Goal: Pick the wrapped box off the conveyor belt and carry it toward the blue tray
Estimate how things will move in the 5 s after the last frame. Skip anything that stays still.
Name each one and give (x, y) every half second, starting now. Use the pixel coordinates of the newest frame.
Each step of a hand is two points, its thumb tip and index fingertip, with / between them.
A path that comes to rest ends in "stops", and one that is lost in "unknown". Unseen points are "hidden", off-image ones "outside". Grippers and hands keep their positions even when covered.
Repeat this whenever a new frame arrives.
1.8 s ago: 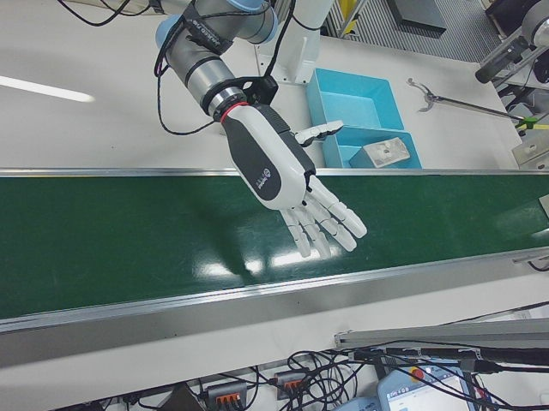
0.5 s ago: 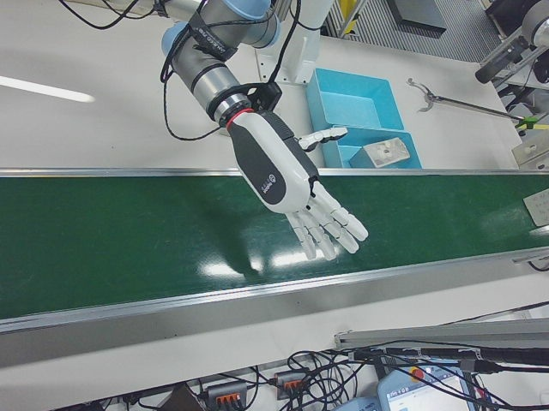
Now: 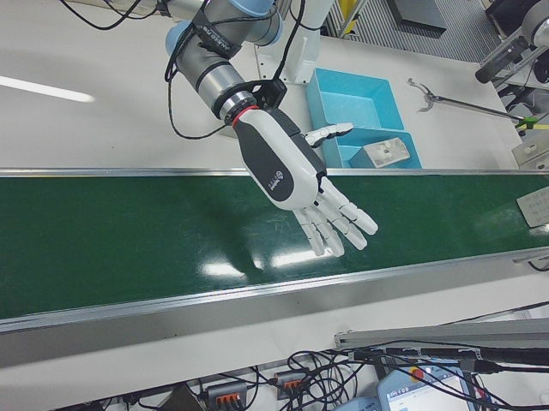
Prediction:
plastic-wrapped white box: (540, 205) (538, 204) (535, 203) (533, 203) (529, 202) (524, 202) (520, 202) (513, 202) (506, 203) (498, 204) (490, 204)
white five-fingered robot hand: (352, 127)/(376, 230) (353, 124)/(378, 228) (351, 127)/(375, 231) (348, 134)/(368, 236) (345, 139)/(363, 239) (344, 142)/(361, 238) (342, 145)/(358, 238) stops

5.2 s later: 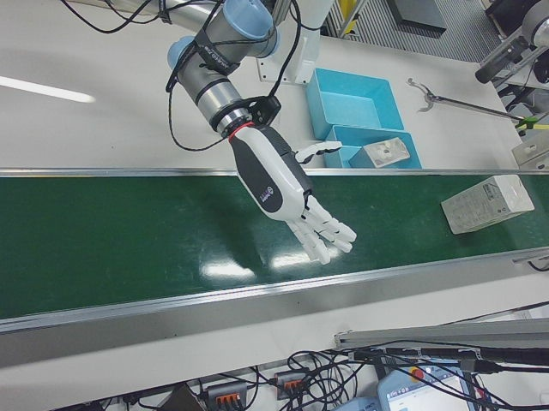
plastic-wrapped white box: (487, 204) (479, 204) (470, 205) (460, 205) (451, 205) (441, 206) (431, 206) (421, 206) (410, 207) (399, 207) (387, 208)
white five-fingered robot hand: (341, 145)/(355, 237) (341, 144)/(356, 237) (341, 144)/(357, 238) (341, 147)/(355, 240) (340, 150)/(354, 242) (340, 153)/(353, 244) (341, 156)/(354, 246) (342, 159)/(355, 248) (342, 163)/(355, 250) stops

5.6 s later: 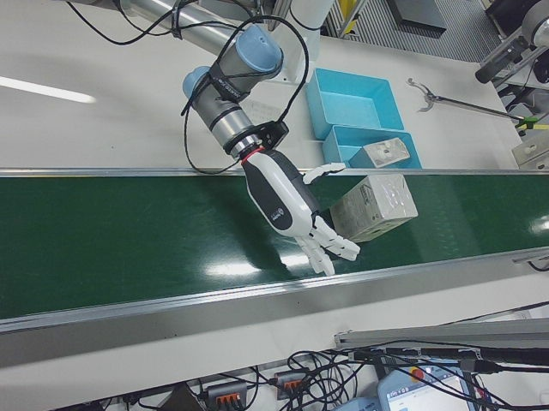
plastic-wrapped white box: (373, 208) (362, 208) (353, 207) (346, 206) (353, 186) (380, 141) (406, 97) (406, 97) (407, 98) (404, 107) (388, 141)
white five-fingered robot hand: (345, 166)/(359, 251) (346, 167)/(360, 250) (347, 168)/(360, 245) (348, 168)/(358, 235) (359, 149)/(367, 210) (384, 105)/(390, 166) (408, 62)/(414, 123) (409, 65)/(419, 123) (411, 67)/(425, 122) (412, 67)/(431, 122) (410, 58)/(438, 123)

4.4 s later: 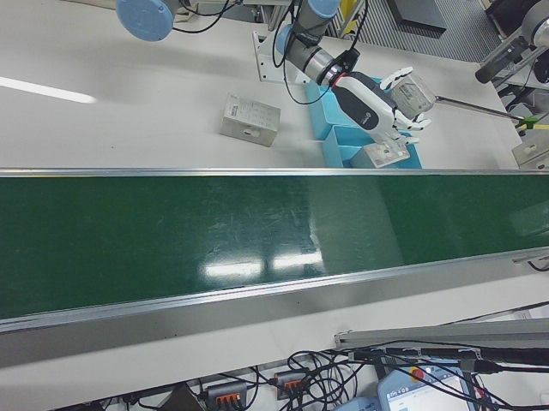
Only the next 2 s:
plastic-wrapped white box: (407, 98) (392, 134) (383, 144) (377, 148) (370, 152)
white five-fingered robot hand: (412, 69)/(429, 122) (411, 59)/(438, 122) (392, 65)/(422, 133) (368, 74)/(401, 147) (345, 83)/(380, 160)

